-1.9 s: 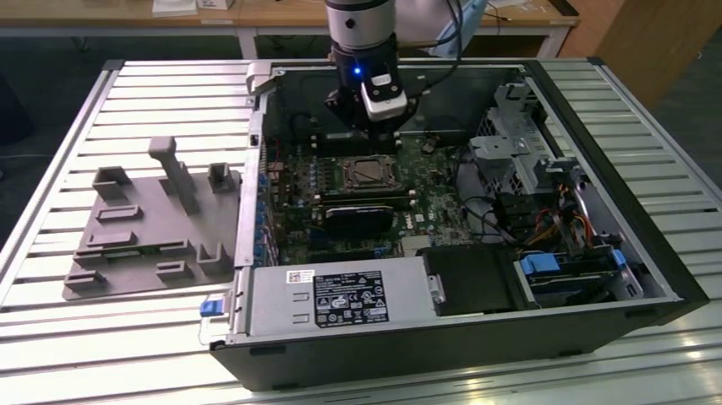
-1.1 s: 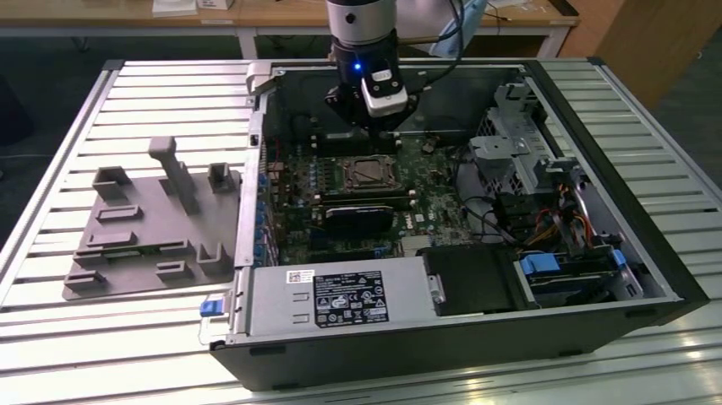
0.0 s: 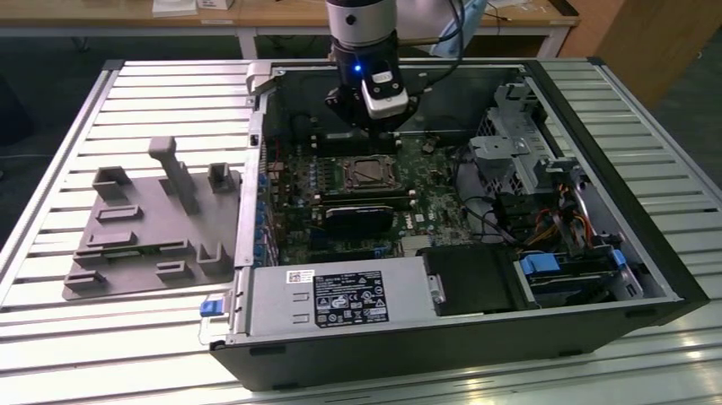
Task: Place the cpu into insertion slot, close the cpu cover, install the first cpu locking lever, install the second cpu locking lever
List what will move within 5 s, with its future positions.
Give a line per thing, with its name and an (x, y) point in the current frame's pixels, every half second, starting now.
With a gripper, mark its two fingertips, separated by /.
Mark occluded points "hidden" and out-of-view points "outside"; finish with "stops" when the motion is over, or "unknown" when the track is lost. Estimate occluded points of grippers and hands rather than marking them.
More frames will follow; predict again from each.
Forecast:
gripper: (377, 154)/(377, 154) (378, 158)/(378, 158) (379, 163)/(379, 163) (380, 168)/(379, 168) (380, 172)/(380, 172) (380, 176)/(380, 176) (380, 179)/(380, 179) (376, 180)/(376, 180) (375, 181)/(375, 181) (372, 181)/(372, 181) (368, 182)/(368, 182)

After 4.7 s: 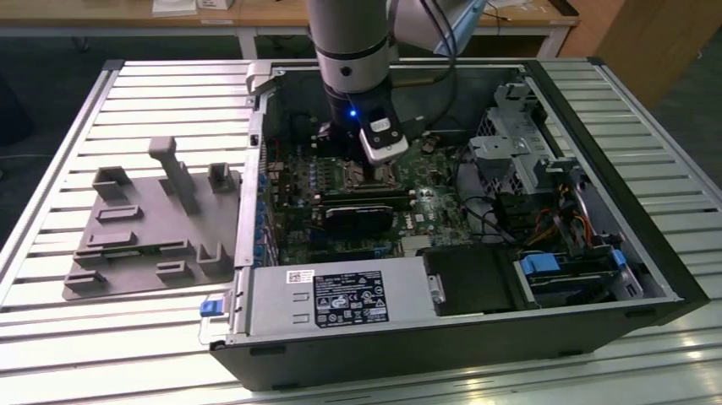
gripper: (371, 181)/(371, 181) (366, 182)/(366, 182) (363, 183)/(363, 183) (363, 183)/(363, 183) (361, 184)/(361, 184) (360, 187)/(360, 187) (359, 187)/(359, 187) (358, 188)/(358, 188) stops

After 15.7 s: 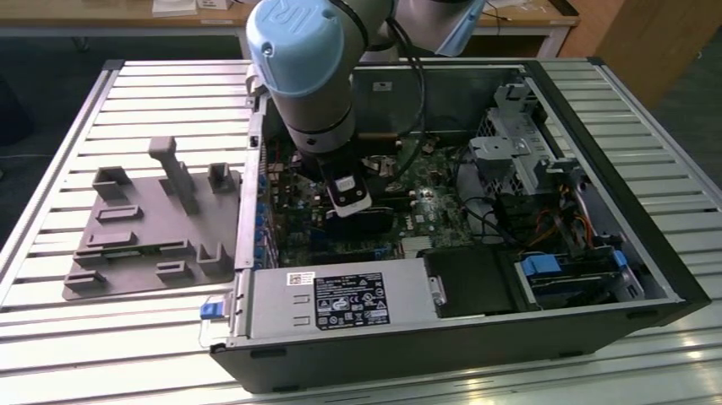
gripper: (345, 195)/(345, 195) (345, 192)/(345, 192) (346, 188)/(346, 188) (347, 182)/(347, 182) (352, 183)/(352, 183) (359, 185)/(359, 185) (367, 186)/(367, 186) (372, 185)/(371, 185) stops

